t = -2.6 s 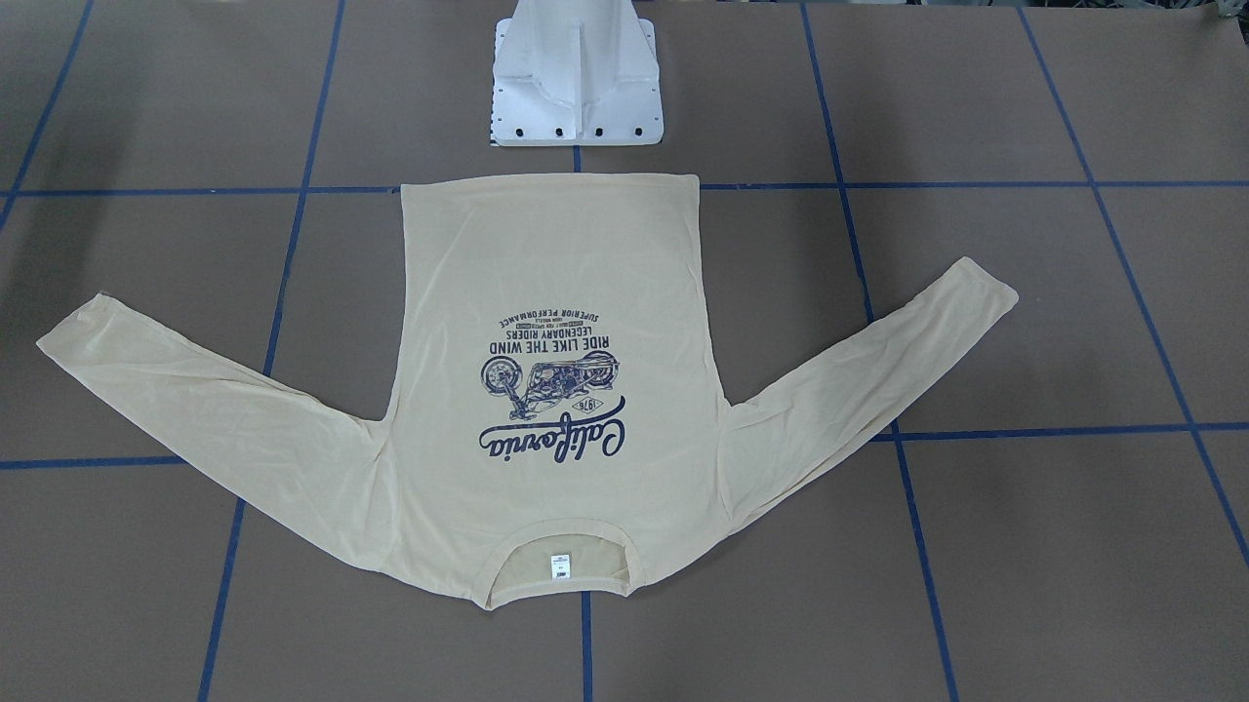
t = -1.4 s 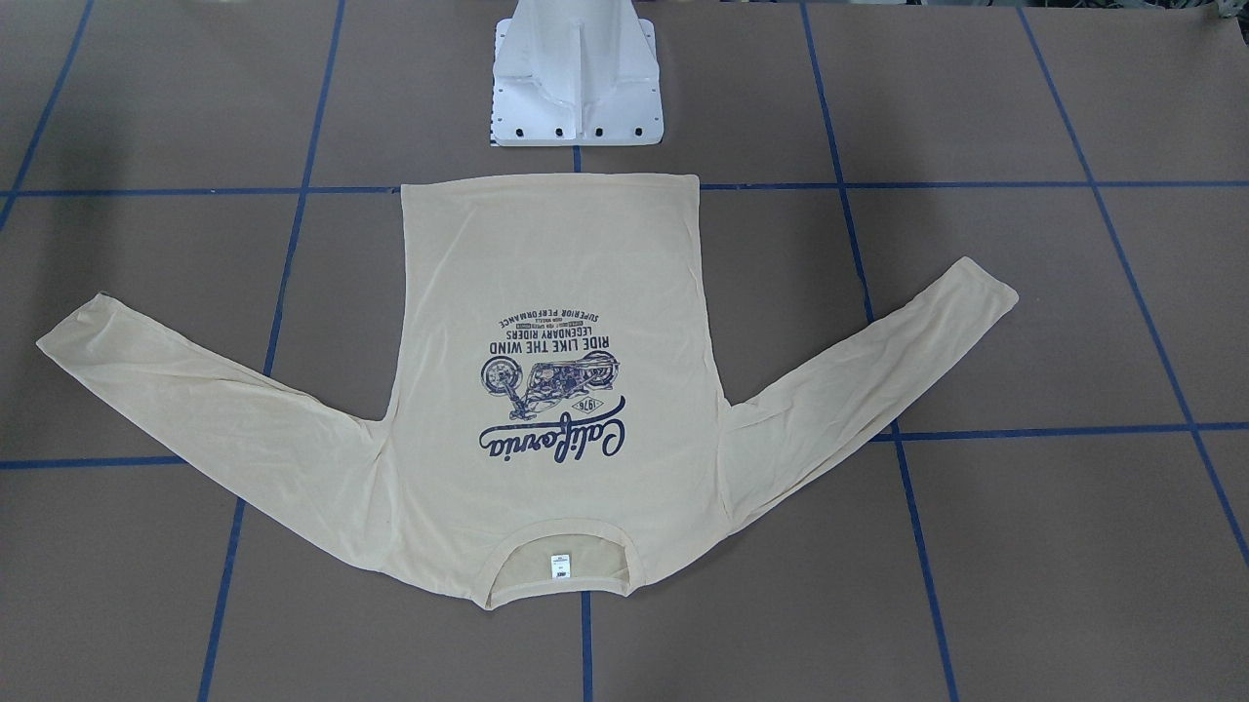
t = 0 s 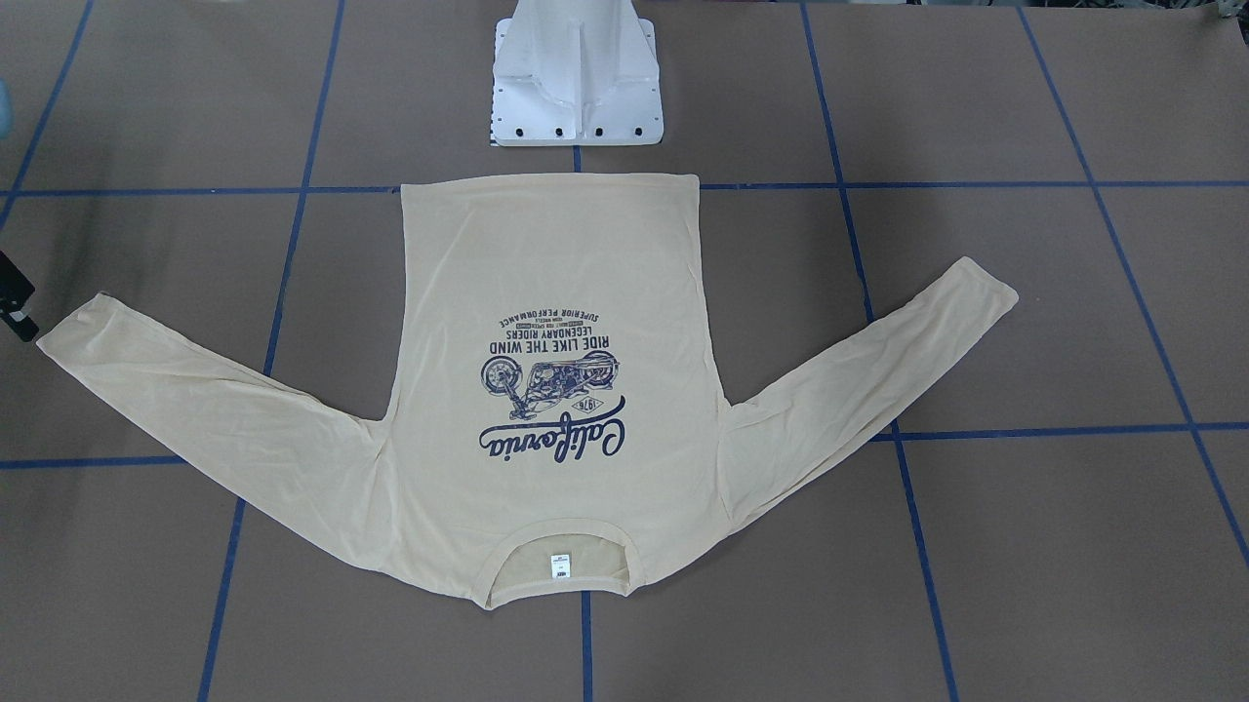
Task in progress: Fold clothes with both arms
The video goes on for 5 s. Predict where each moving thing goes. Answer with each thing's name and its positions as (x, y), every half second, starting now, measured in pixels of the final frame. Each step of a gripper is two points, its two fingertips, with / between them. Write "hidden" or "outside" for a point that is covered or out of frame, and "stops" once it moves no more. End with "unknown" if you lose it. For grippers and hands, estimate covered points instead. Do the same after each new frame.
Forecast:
cream long-sleeved printed shirt: (546, 396) (546, 396) (546, 396) (546, 396) (546, 396) (546, 396) (546, 396) (546, 396) (563, 396) (580, 396) (589, 395)
robot's right gripper: (30, 336)/outside (53, 349)/outside (55, 332)/(14, 339) (64, 334)/(24, 341) (69, 346)/(30, 353) (64, 347)/(29, 352) (53, 348)/(51, 348) (76, 347)/(74, 347) (132, 370)/(130, 371) (391, 406)/(389, 406) (595, 405)/(592, 405)

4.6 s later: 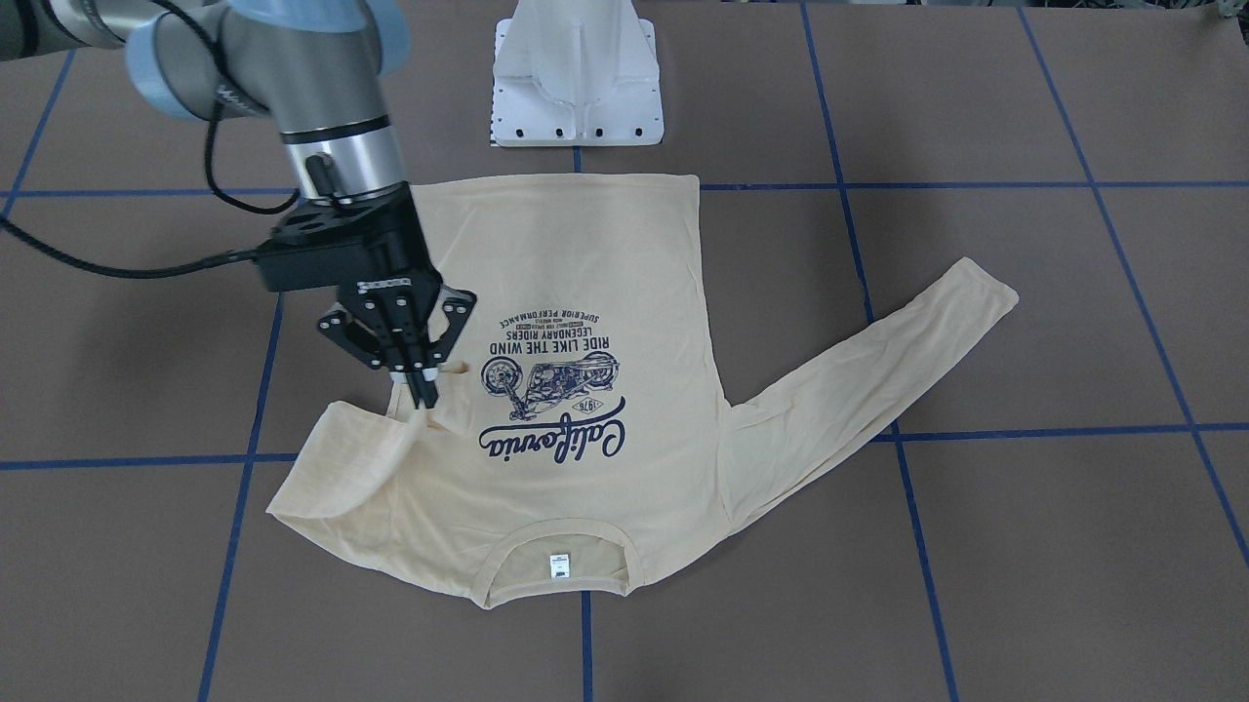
robot's left gripper: outside outside outside outside outside outside/(1175, 246) (1167, 303)/(1088, 280) (1095, 309)/(1030, 295) (1061, 315)/(1019, 307) (1019, 307)/(987, 300) (1018, 307)/(986, 301)
robot's right gripper: (439, 405)/(437, 405) (632, 407)/(629, 407) (750, 404)/(746, 403) (826, 398)/(775, 393) (792, 423)/(693, 413) (589, 405)/(490, 407) (293, 324)/(192, 343) (86, 271)/outside (55, 251)/outside stops

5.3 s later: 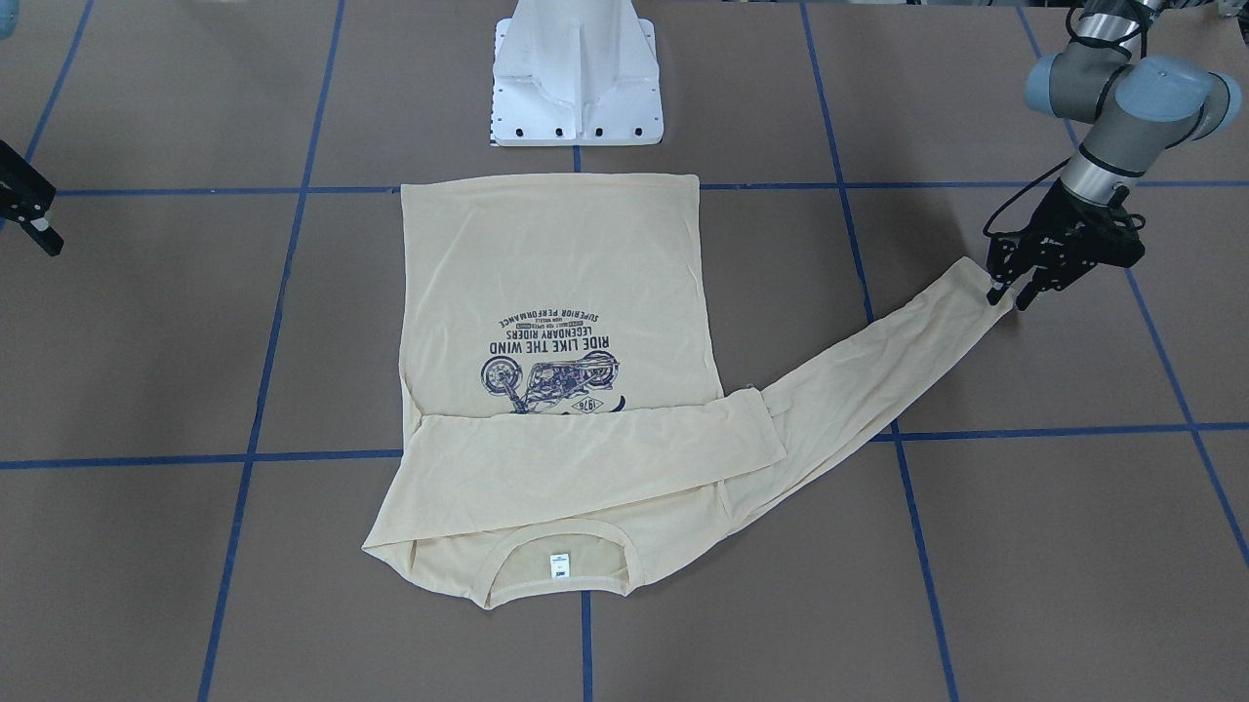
cream long-sleeved printed shirt: (599, 392) (598, 392) (598, 392) (591, 393) (581, 394) (570, 395) stops
robot's left gripper: (1017, 308)/(988, 302) (1010, 307)/(992, 304) (995, 297)/(994, 297) (947, 275)/(946, 275) (815, 262)/(815, 262) (660, 315)/(658, 315) (524, 388)/(523, 388) (422, 404)/(418, 405) (443, 396)/(360, 408) (507, 383)/(424, 384) (665, 307)/(593, 297)
robot's right gripper: (56, 252)/outside (57, 252)/outside (57, 252)/outside (56, 253)/outside (55, 255)/outside (56, 255)/outside (56, 256)/outside (56, 256)/outside (57, 257)/outside (111, 257)/(23, 277) (268, 237)/(191, 250)

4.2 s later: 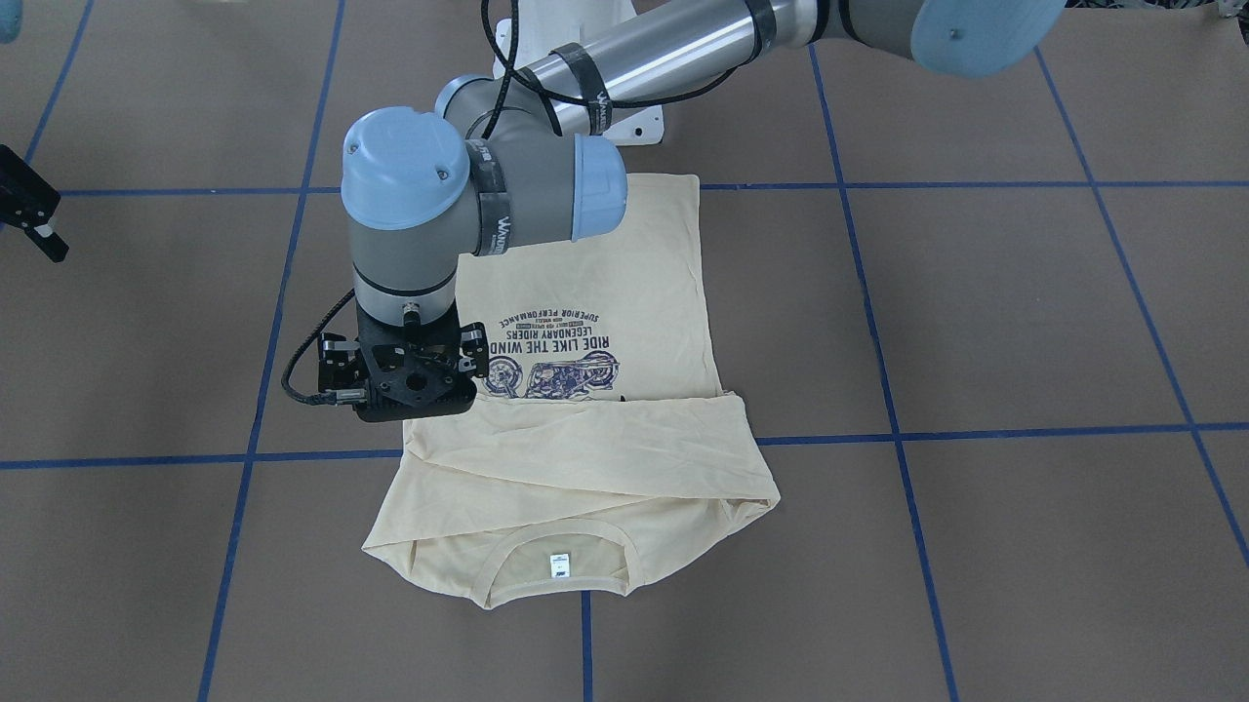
robot's left gripper: (452, 394)/(363, 402) (563, 365)/(483, 363) (704, 261)/(637, 248) (726, 204)/(666, 195) (718, 185)/(673, 182) (705, 187)/(685, 186) (702, 185)/(685, 185) (697, 183)/(686, 182) (694, 182)/(688, 182) (688, 179)/(688, 179) (685, 176)/(684, 176)
robot's right gripper: (60, 257)/outside (167, 254)/(84, 271) (322, 225)/(248, 236) (396, 194)/(329, 202) (408, 183)/(343, 191) (410, 183)/(345, 191) (410, 183)/(345, 191) (409, 183)/(344, 192) (410, 183)/(345, 191) (420, 185)/(357, 192) (426, 200)/(379, 204)

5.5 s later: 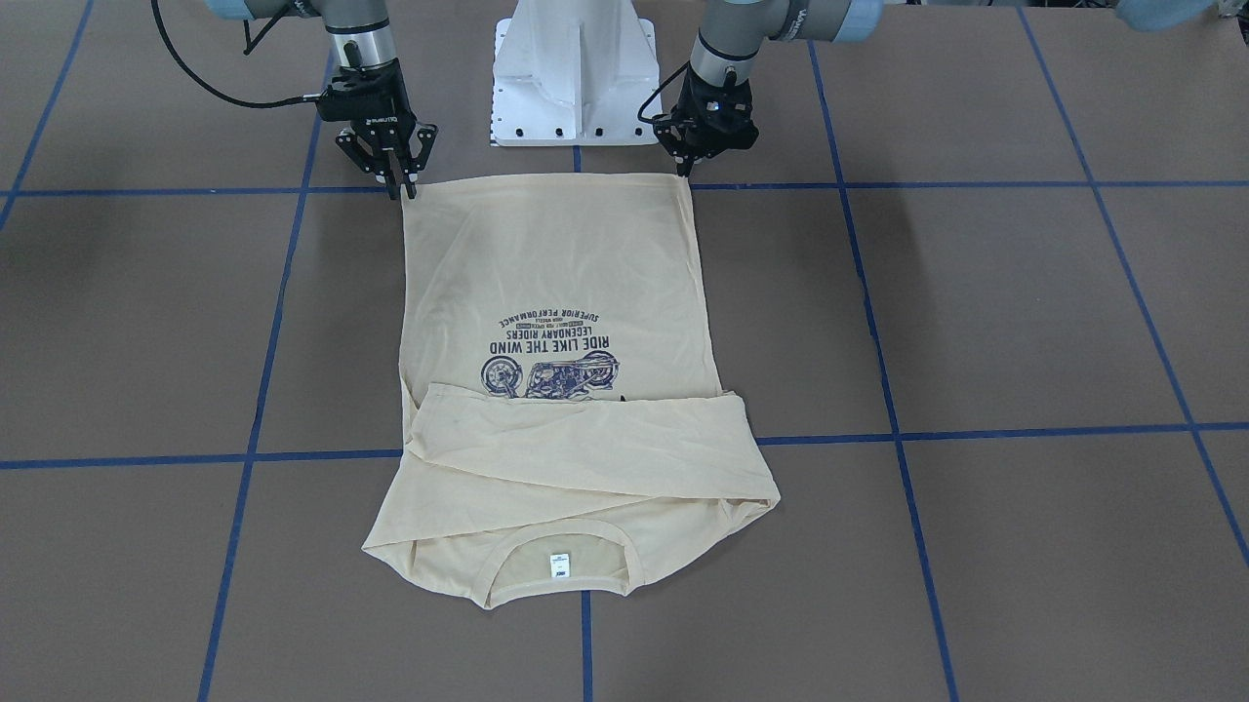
cream long-sleeved printed shirt: (564, 396) (564, 396) (564, 396) (564, 396) (564, 384) (563, 329) (563, 274) (563, 245) (567, 298) (569, 323) (571, 331)
robot's left gripper: (682, 175)/(681, 175) (682, 174)/(681, 174) (682, 174)/(681, 174) (681, 170)/(680, 170) (679, 168)/(679, 168) (671, 137)/(670, 137) (691, 17)/(691, 17) (697, 41)/(696, 41) (718, 151)/(718, 151) (732, 187)/(731, 187) (740, 298)/(739, 298)
robot's right gripper: (413, 198)/(396, 199) (413, 196)/(396, 196) (413, 194)/(399, 194) (412, 194)/(404, 194) (412, 192)/(411, 192) (422, 149)/(421, 149) (401, 35)/(401, 35) (400, 48)/(400, 48) (432, 169)/(432, 169) (422, 215)/(422, 215) (422, 330)/(421, 330)

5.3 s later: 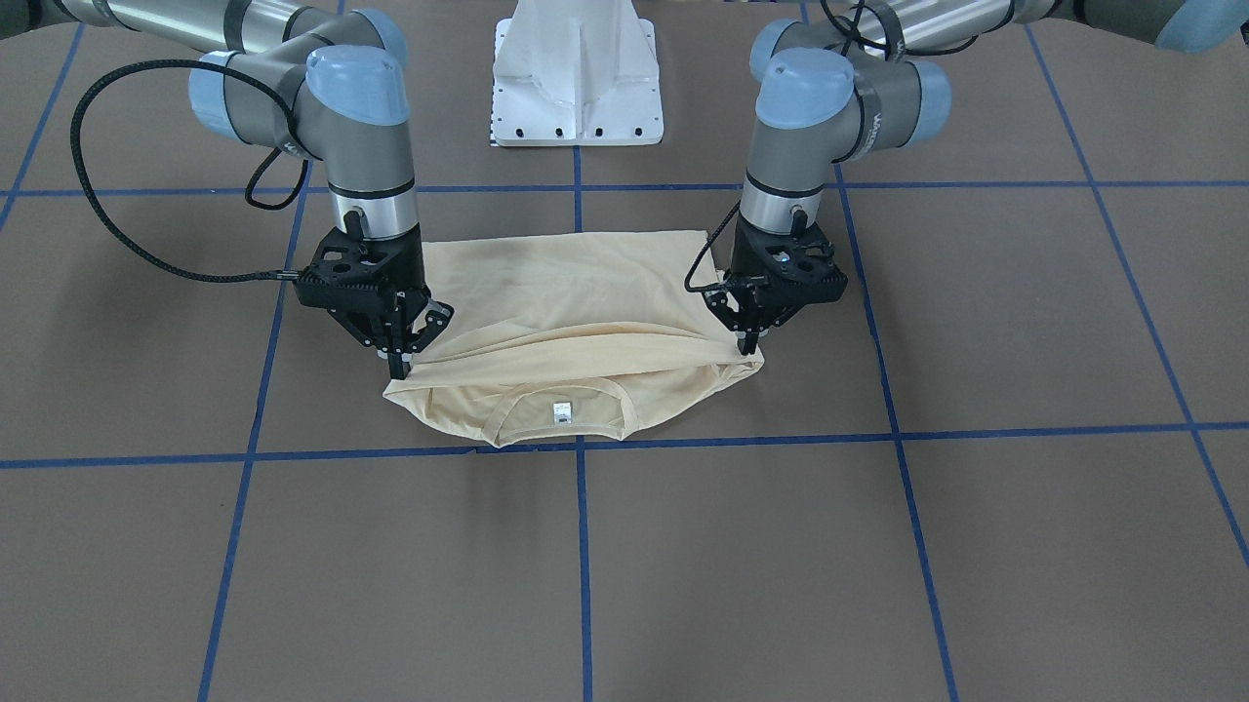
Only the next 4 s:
cream long-sleeved printed shirt: (572, 335) (572, 337) (572, 337) (572, 337) (572, 337) (572, 337) (573, 338) (589, 345) (651, 385)
robot's left gripper: (745, 348)/(745, 348) (759, 377)/(758, 377) (776, 373)/(745, 374) (801, 326)/(733, 319) (743, 264)/(686, 255) (710, 248)/(679, 243) (694, 245)/(690, 244) (734, 284)/(733, 284) (819, 427)/(818, 427)
robot's right gripper: (402, 374)/(402, 374) (390, 394)/(390, 394) (404, 406)/(391, 404) (405, 387)/(336, 388) (391, 373)/(311, 377) stops

